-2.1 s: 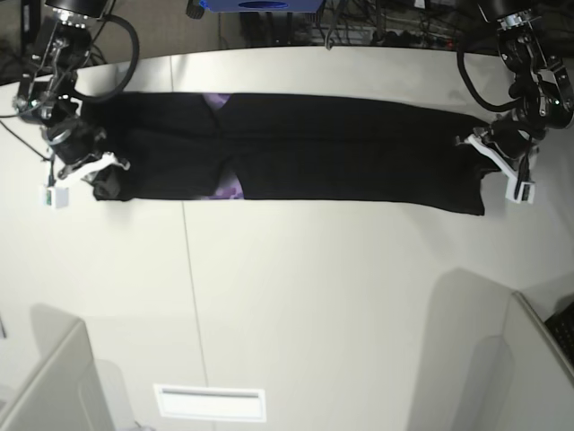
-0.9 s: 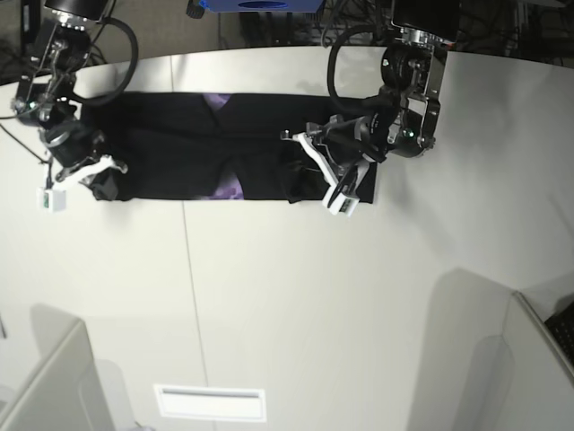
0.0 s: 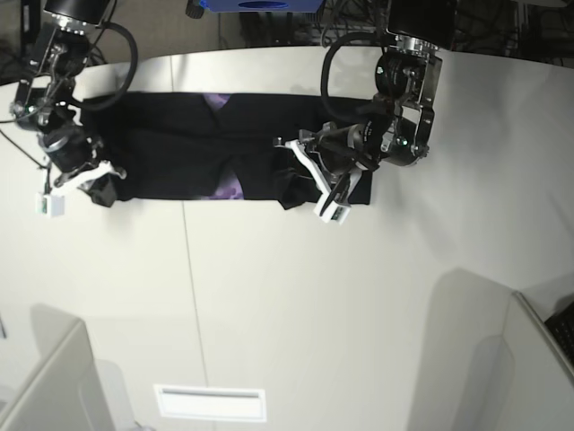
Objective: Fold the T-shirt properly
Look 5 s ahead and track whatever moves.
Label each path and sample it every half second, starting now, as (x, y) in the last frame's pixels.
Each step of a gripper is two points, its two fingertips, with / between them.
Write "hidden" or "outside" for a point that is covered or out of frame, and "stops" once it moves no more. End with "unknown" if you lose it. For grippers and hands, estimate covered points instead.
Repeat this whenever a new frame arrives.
black T-shirt with sun print: (232, 148) (232, 148) (232, 148) (232, 148) (232, 148) (232, 148) (232, 148) (204, 172) (225, 174) (248, 172) (254, 172)
robot's left gripper: (277, 175)/(274, 174) (274, 169)/(244, 158) (346, 201)/(335, 198) (486, 165)/(486, 165) (449, 145)/(449, 145) (400, 153)/(400, 153) (372, 151)/(371, 151) (311, 153)/(310, 153) (303, 161)/(303, 161) (307, 164)/(306, 164) (307, 165)/(306, 165)
robot's right gripper: (104, 210)/(104, 210) (103, 210)/(103, 210) (66, 196)/(47, 179) (81, 184)/(68, 165) (91, 164)/(77, 148) (128, 156)/(109, 148) (126, 149)/(124, 148) (116, 202)/(114, 200) (176, 202)/(172, 202) (236, 194)/(233, 194) (259, 184)/(255, 184)

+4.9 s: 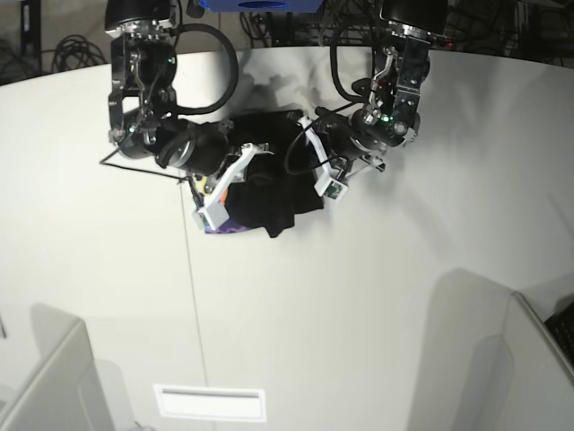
black T-shirt with sun print: (255, 172) (254, 171) (261, 169) (268, 167) (271, 166) (270, 167) (268, 168) (281, 149) (278, 142) (264, 151) (264, 150)
robot's left gripper: (307, 165)/(307, 165) (336, 162)/(335, 162) (478, 127)/(478, 127) (480, 116)/(480, 116) (404, 142)/(394, 136) (348, 172)/(314, 158) (303, 170)/(294, 170) (311, 171)/(306, 166) (284, 186)/(284, 177) (263, 187)/(265, 177) (260, 181)/(263, 173)
robot's right gripper: (270, 186)/(266, 186) (261, 182)/(257, 181) (309, 178)/(279, 180) (346, 184)/(316, 191) (217, 218)/(217, 218) (196, 210)/(196, 210) (171, 205)/(170, 205) (131, 199)/(130, 199) (132, 176)/(131, 176) (133, 170)/(133, 170) (133, 171)/(132, 171)

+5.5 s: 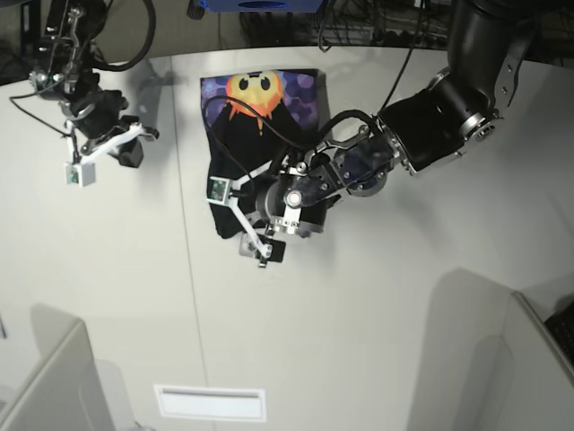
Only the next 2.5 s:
robot's left gripper: (251, 230)/(261, 181) (332, 247)/(330, 244) (429, 129)/(429, 129) (467, 6)/(466, 6) outside outside
robot's right gripper: (133, 171)/(132, 171) (119, 145)/(119, 145) (102, 83)/(102, 83) outside outside outside

